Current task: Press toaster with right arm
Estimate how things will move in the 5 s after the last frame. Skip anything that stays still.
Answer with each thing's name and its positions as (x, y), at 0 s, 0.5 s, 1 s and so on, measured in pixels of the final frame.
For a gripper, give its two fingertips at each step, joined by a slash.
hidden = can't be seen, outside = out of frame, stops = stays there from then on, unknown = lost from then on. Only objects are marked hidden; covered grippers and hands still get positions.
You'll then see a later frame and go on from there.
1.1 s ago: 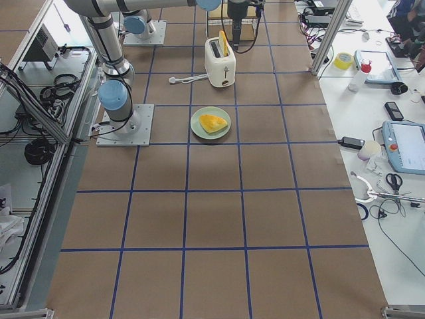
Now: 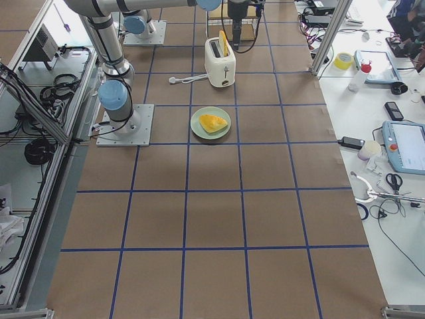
white toaster lever: (226, 69) (226, 69) (226, 69) (226, 69) (226, 69) (226, 69) (226, 70) (226, 74) (226, 78) (226, 73) (226, 69)
black robot gripper: (235, 50)/(237, 50) (235, 50)/(237, 50) (235, 51)/(237, 51) (235, 54)/(237, 54) (234, 57)/(236, 57) (231, 66)/(233, 66) (229, 75)/(231, 75) (229, 80)/(231, 80) (229, 84)/(231, 84) (231, 80)/(233, 80) (234, 77)/(236, 77)

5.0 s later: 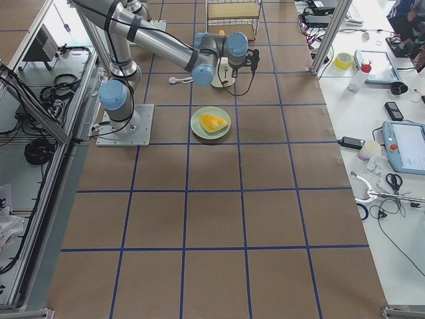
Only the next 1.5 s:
black robot gripper: (234, 77)/(236, 77) (234, 62)/(236, 62) (235, 51)/(237, 51) (237, 53)/(239, 53)

